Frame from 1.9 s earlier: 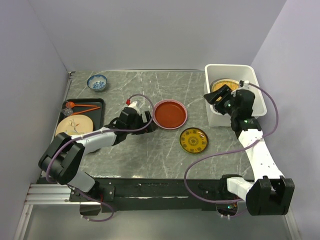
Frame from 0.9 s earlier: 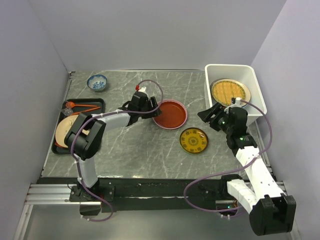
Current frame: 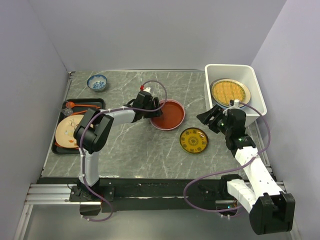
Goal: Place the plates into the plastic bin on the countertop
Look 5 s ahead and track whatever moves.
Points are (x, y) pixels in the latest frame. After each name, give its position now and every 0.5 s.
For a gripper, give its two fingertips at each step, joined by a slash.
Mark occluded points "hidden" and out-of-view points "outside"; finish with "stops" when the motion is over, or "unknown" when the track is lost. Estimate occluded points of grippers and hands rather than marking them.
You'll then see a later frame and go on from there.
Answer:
red-brown scalloped plate: (168, 115) (171, 117) (172, 118) (173, 117) (173, 116) (175, 116) (178, 119) (180, 120) stops
robot's left gripper: (153, 115)/(162, 113) (157, 116)/(159, 115) (159, 117)/(159, 117) (159, 115)/(159, 115) (158, 113)/(158, 113) (161, 114)/(161, 114) (164, 116)/(164, 116) (167, 117)/(167, 117) (166, 117)/(171, 117) (158, 118)/(171, 118) (154, 120)/(167, 119)
robot's right gripper: (198, 116)/(205, 122) (197, 116)/(205, 122) (198, 117)/(205, 123) (197, 119)/(205, 125) (195, 119)/(202, 125) (193, 118)/(199, 124) (188, 119)/(195, 125) (191, 123)/(191, 124) (191, 124)/(192, 125) stops

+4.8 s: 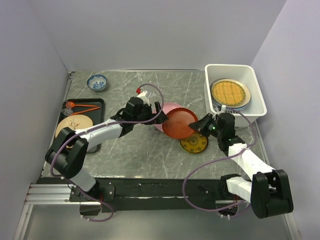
red-brown scalloped plate: (180, 123) (181, 123) (184, 125) (185, 121) (185, 113) (196, 101) (208, 91) (216, 88) (227, 86) (228, 89) (229, 91)
robot's left gripper: (155, 119)/(168, 118) (154, 119)/(167, 119) (153, 117)/(167, 116) (145, 112)/(159, 109) (139, 118)/(153, 116) (143, 121)/(156, 118) (143, 123)/(156, 120) (143, 124)/(156, 121) stops
robot's right gripper: (190, 125)/(190, 126) (191, 125)/(191, 125) (194, 128)/(195, 128) (194, 123)/(195, 124) (194, 116)/(195, 116) (202, 107)/(203, 108) (218, 96)/(219, 96) (225, 93)/(225, 94) (235, 92)/(236, 93) (236, 95)/(237, 96) (236, 97)/(237, 98)

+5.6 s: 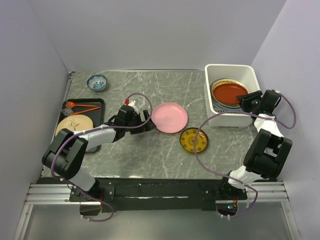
robot's left gripper: (143, 130)/(156, 127) (142, 130)/(155, 127) (145, 126)/(158, 123) (146, 125)/(159, 122) (149, 121)/(158, 119) (155, 119)/(156, 119) (154, 120)/(154, 120) (150, 118)/(150, 118) (153, 115)/(154, 114) stops
robot's right gripper: (238, 97)/(239, 101) (241, 90)/(246, 102) (243, 84)/(249, 96) (232, 95)/(240, 106) (228, 106)/(236, 115) (225, 107)/(233, 116) (221, 109)/(228, 118) (208, 112)/(216, 119) (197, 115)/(204, 121) (185, 117)/(192, 123) (182, 117)/(187, 120)

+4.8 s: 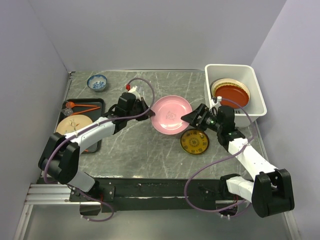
pink plate: (171, 115) (172, 117) (172, 119) (171, 119) (172, 116) (180, 106) (198, 96) (209, 92) (218, 90) (226, 88) (231, 90)
robot's left gripper: (154, 113)/(154, 113) (156, 114)/(156, 114) (149, 115)/(162, 112) (142, 111)/(156, 108) (131, 114)/(144, 109) (133, 119)/(146, 113) (136, 121)/(149, 116) (137, 122)/(150, 117) (137, 121)/(150, 116) (139, 124)/(150, 118) (138, 125)/(150, 120)
robot's right gripper: (181, 117)/(188, 122) (187, 122)/(187, 122) (186, 123)/(187, 123) (185, 123)/(185, 124) (185, 121)/(186, 122) (193, 111)/(193, 111) (211, 106)/(212, 106) (219, 101)/(220, 101) (229, 98)/(229, 99) (236, 99)/(236, 100) (239, 102)/(239, 102)

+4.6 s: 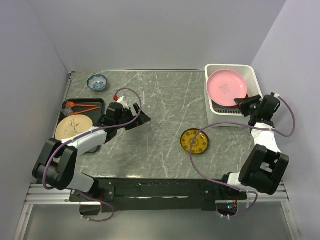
pink plate: (227, 88) (231, 90) (230, 93) stops
yellow patterned plate: (194, 141) (194, 141) (194, 141) (194, 141) (194, 141) (194, 141) (194, 141) (195, 140) (195, 138) (195, 136) (196, 133)
robot's left gripper: (138, 124)/(150, 119) (138, 125)/(150, 120) (138, 126)/(150, 121) (138, 126)/(150, 121) (151, 131)/(163, 128) (167, 132)/(174, 131) (172, 137)/(178, 136) (173, 135)/(179, 134) stops
robot's right gripper: (236, 100)/(236, 100) (240, 102)/(240, 103) (240, 96)/(242, 105) (244, 98)/(248, 110) (233, 103)/(238, 113) (213, 120)/(219, 127) (208, 141)/(211, 144) (208, 146)/(210, 148) (208, 144)/(208, 144) (209, 141)/(209, 141) (209, 139)/(209, 139)

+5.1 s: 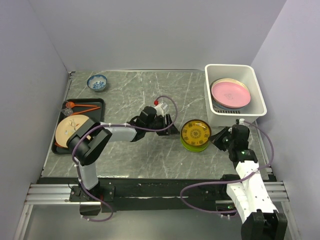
yellow patterned plate: (196, 133) (199, 125) (202, 117) (205, 111) (210, 109) (214, 107) (220, 103) (226, 99) (231, 94) (231, 94) (229, 96)
green plate: (194, 139) (194, 139) (194, 139) (193, 139) (189, 137) (183, 135) (177, 133) (172, 134) stops
robot's left gripper: (174, 133)/(180, 133) (170, 129)/(178, 128) (171, 132)/(178, 132) (177, 138)/(181, 138) (184, 140)/(184, 140) (169, 132)/(170, 132) (157, 132)/(158, 132) (149, 128)/(161, 127) (147, 125)/(160, 125) (145, 127)/(159, 127) (144, 127)/(158, 127)
robot's right gripper: (209, 138)/(209, 138) (211, 134)/(211, 134) (214, 123)/(214, 123) (222, 117)/(222, 117) (226, 116)/(226, 116) (228, 115)/(228, 115) (237, 115)/(237, 115) (240, 109)/(240, 109) (243, 103)/(243, 103) (244, 102)/(244, 102) (241, 97)/(244, 106)

